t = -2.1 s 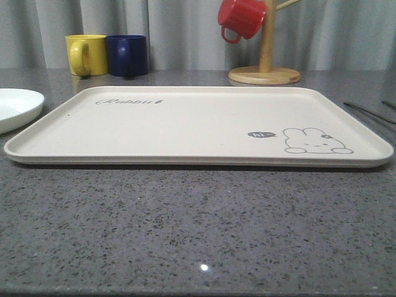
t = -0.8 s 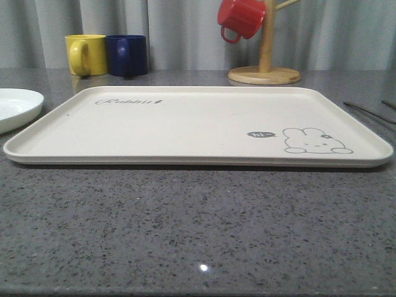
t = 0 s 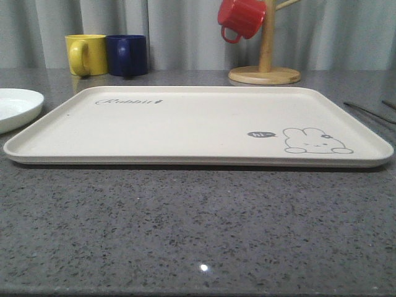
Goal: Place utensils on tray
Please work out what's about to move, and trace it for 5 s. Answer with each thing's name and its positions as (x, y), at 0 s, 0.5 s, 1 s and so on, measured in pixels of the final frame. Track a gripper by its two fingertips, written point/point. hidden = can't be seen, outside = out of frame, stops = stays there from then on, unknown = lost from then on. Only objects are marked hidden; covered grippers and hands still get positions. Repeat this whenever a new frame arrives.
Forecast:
white plate: (16, 110) (16, 110) (16, 110) (16, 109) (14, 107) (13, 88) (37, 27) (107, 61) (142, 91) (145, 102) (148, 113)
robot's left gripper: outside outside outside outside outside outside outside outside (71, 51)/(71, 50) (68, 57)/(75, 55) (49, 35)/(74, 26)

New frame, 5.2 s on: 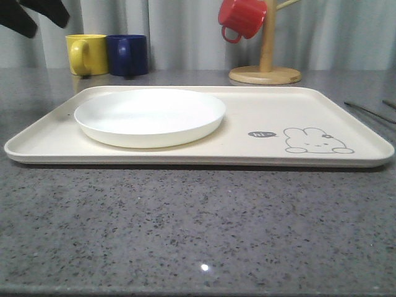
robot's right gripper: outside outside outside outside outside outside outside outside (386, 63)/outside (366, 104)/outside (381, 110)/(387, 111)

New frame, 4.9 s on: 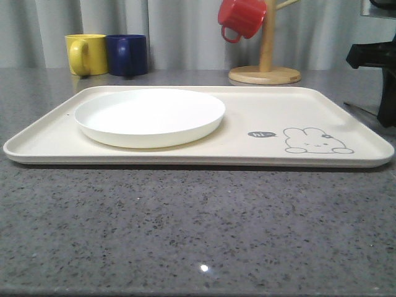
metal fork: (375, 114) (371, 95) (333, 57) (288, 67) (254, 109) (248, 122) (248, 126) stops
pair of metal chopsticks: hidden (390, 105) (390, 105) (390, 105) (390, 105) (390, 105) (390, 105) (390, 105) (390, 105) (390, 105) (387, 94)
robot's right gripper: (378, 110)/(389, 111) (384, 82)/(388, 82) (326, 35)/(330, 36) (272, 43)/(277, 43) (239, 88)/(243, 89) (235, 107)/(238, 108) (224, 108)/(253, 113) (268, 34)/(301, 37) outside outside outside

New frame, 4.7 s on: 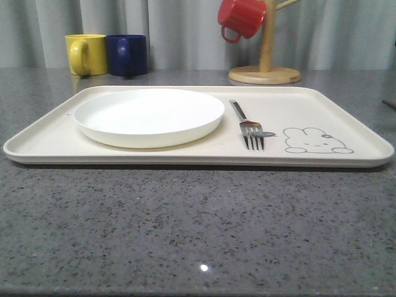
pair of metal chopsticks: (390, 105) (385, 87) (379, 70) (356, 71) (305, 100) (283, 119) (280, 129) stops
robot's right gripper: outside outside outside (354, 51)/(364, 53) (286, 77)/(295, 79) (271, 108)/(280, 109) (261, 107)/(288, 112) (356, 38)/(391, 40) outside outside outside

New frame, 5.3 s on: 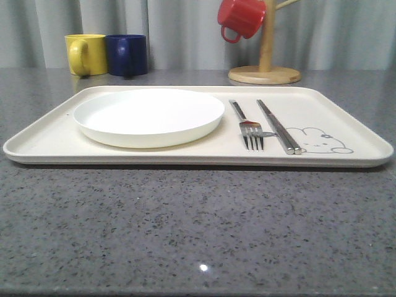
metal spoon: hidden hidden (359, 66) (330, 107) (323, 126) (322, 131) stops
robot's right gripper: outside outside (331, 42)/(335, 43) (304, 86)/(308, 87) (298, 104)/(309, 106) (300, 81)/(325, 85) outside outside outside outside outside

